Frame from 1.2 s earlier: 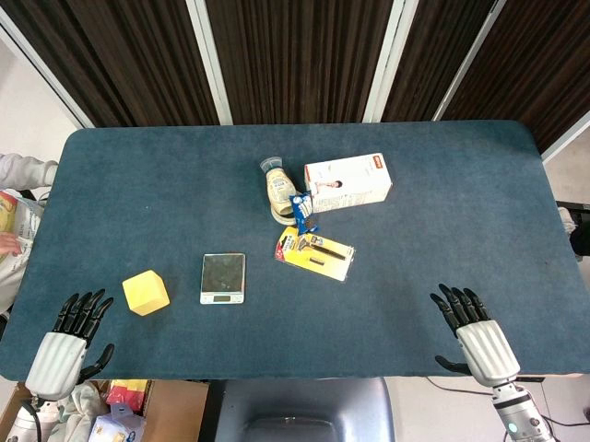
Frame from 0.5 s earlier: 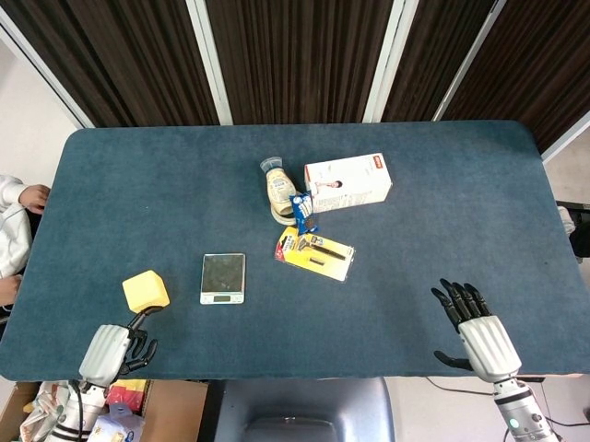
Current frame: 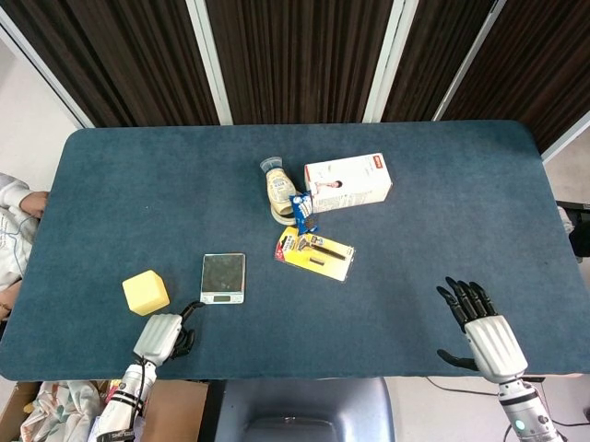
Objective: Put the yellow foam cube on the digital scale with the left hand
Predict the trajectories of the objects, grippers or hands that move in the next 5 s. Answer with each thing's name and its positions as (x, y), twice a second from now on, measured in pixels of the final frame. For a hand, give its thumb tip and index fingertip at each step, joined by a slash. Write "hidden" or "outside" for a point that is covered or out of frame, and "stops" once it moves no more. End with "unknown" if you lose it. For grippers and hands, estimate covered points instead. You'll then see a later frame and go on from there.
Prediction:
yellow foam cube: (146, 293) (146, 293) (146, 293) (146, 293) (146, 293) (146, 293) (146, 293) (146, 288) (169, 271) (206, 262) (216, 270)
left robot hand: (193, 331)/(204, 304) (195, 326)/(206, 298) (195, 327)/(206, 299) (195, 328)/(206, 300) (194, 326)/(204, 295) (187, 310)/(191, 269) (165, 304)/(167, 260) (158, 300)/(160, 262) (180, 281)/(179, 251) (216, 272)/(218, 242) (225, 281)/(228, 246)

